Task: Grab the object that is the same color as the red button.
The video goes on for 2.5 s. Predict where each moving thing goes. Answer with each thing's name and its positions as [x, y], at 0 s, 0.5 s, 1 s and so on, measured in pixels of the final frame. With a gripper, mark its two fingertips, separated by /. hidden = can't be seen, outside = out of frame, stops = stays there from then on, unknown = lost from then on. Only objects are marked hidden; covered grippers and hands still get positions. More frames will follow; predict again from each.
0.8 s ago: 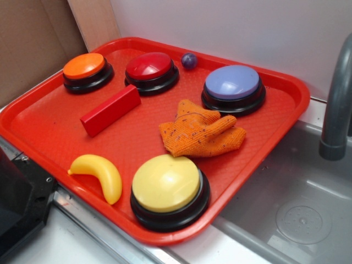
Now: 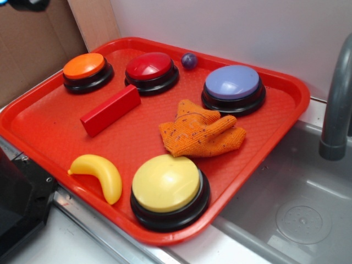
red rectangular block: [111, 110] [111, 110] [111, 110] [113, 112] [110, 104] [86, 46]
robot's right gripper: [7, 4]/[40, 7] [72, 54]/[107, 60] [110, 105]/[142, 116] [115, 109]/[139, 119] [115, 110]/[132, 116] [94, 51]/[114, 53]

